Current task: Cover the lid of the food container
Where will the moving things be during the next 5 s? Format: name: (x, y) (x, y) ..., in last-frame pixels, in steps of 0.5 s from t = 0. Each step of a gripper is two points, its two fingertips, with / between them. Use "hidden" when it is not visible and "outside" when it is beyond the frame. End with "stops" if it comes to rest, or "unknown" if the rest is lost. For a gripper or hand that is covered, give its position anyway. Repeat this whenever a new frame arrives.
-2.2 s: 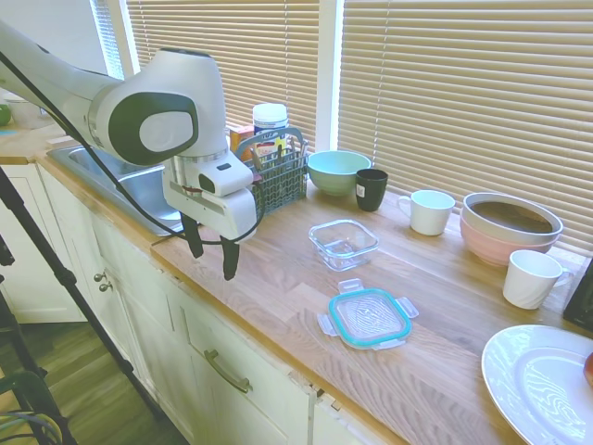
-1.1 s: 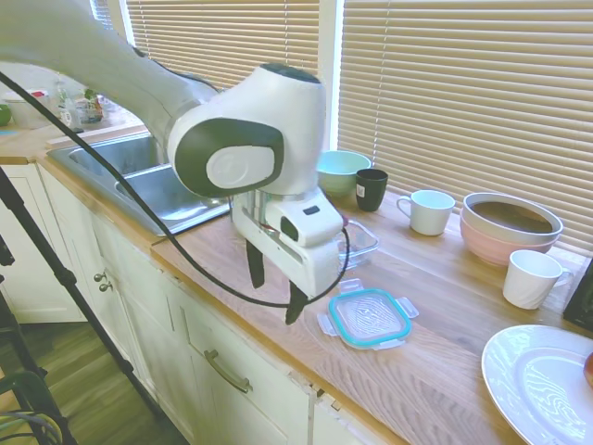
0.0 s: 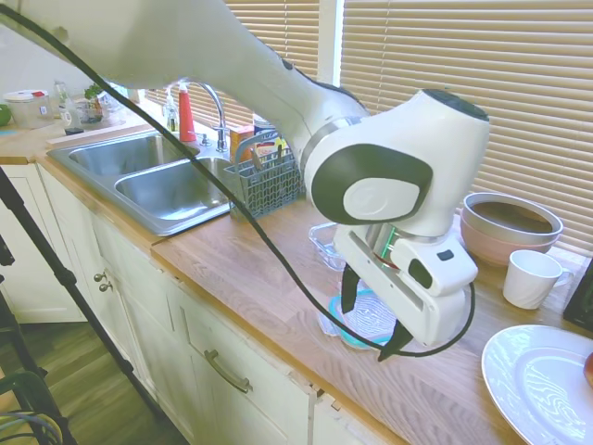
clear lid with teal rim: (369, 317) (369, 317) (369, 317) (368, 316) (366, 314) (363, 311) (359, 307) (358, 303) (358, 300) (372, 286) (385, 261)
gripper: (384, 355)/(351, 314) (385, 363)/(355, 321) (390, 358)/(362, 317) (397, 350)/(368, 311) (395, 349)/(367, 309) (393, 350)/(370, 316) (383, 339)/(373, 324) (378, 329)/(377, 327) (385, 316)/(385, 316) (390, 268)/(390, 268) (395, 229)/(395, 229)

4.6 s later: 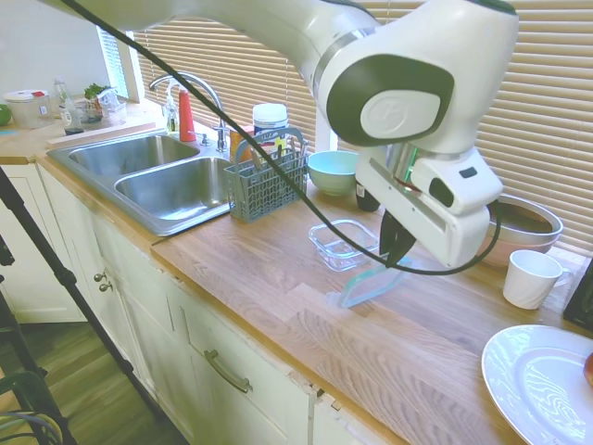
clear lid with teal rim: (375, 283) (386, 255) (383, 230) (374, 221) (365, 212) (366, 218) (362, 222) (355, 221) (351, 219) (347, 218) (346, 218)
gripper: (391, 260)/(391, 260) (395, 221)/(395, 221) (391, 192)/(391, 192) (374, 172)/(374, 172) (373, 176)/(373, 176) (375, 182)/(375, 182) (371, 185)/(371, 185) (358, 182)/(358, 182) (349, 181)/(349, 181) (345, 181)/(345, 181) (338, 190)/(338, 190)

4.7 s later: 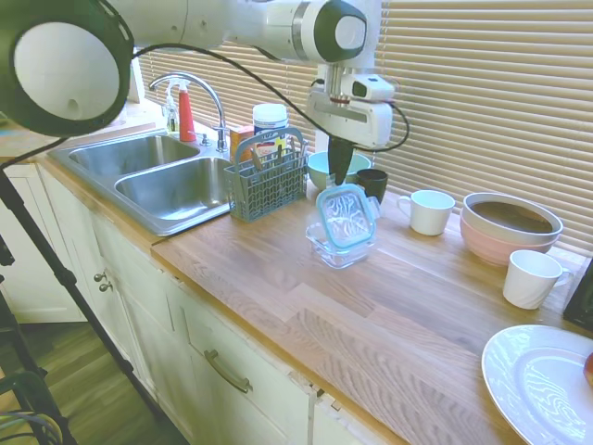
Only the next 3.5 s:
clear lid with teal rim: (346, 217) (346, 219) (346, 221) (346, 229) (349, 232) (351, 234) stops
gripper: (339, 182)/(339, 182) (337, 187)/(337, 187) (333, 194)/(333, 194) (329, 208)/(329, 208) (332, 212)/(332, 212) (333, 215)/(333, 215) (346, 219)/(336, 214) (362, 215)/(342, 205)

